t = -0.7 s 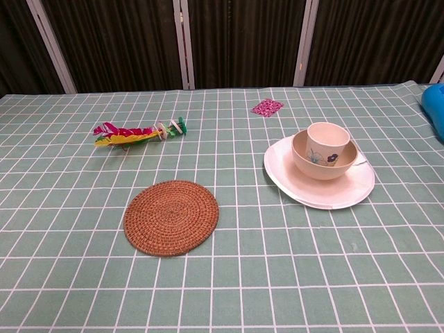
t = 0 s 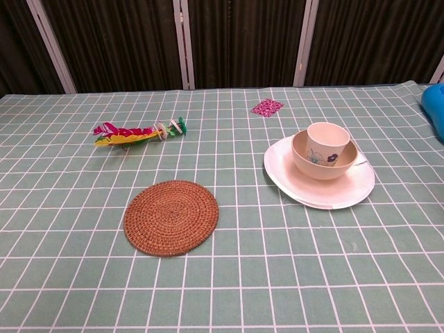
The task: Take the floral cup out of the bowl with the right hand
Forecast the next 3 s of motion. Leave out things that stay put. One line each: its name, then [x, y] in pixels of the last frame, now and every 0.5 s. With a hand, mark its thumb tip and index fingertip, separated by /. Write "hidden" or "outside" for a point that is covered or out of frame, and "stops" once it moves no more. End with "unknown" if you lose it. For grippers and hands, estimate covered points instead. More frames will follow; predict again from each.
floral cup: [326, 145] [326, 145] [326, 145] [326, 145] [325, 139] [393, 101] [437, 145]
right robot hand: outside [405, 144]/[385, 101] [345, 145]/[338, 123] [332, 153]/[331, 141] [332, 148]/[334, 139] [407, 107]/[410, 98] outside

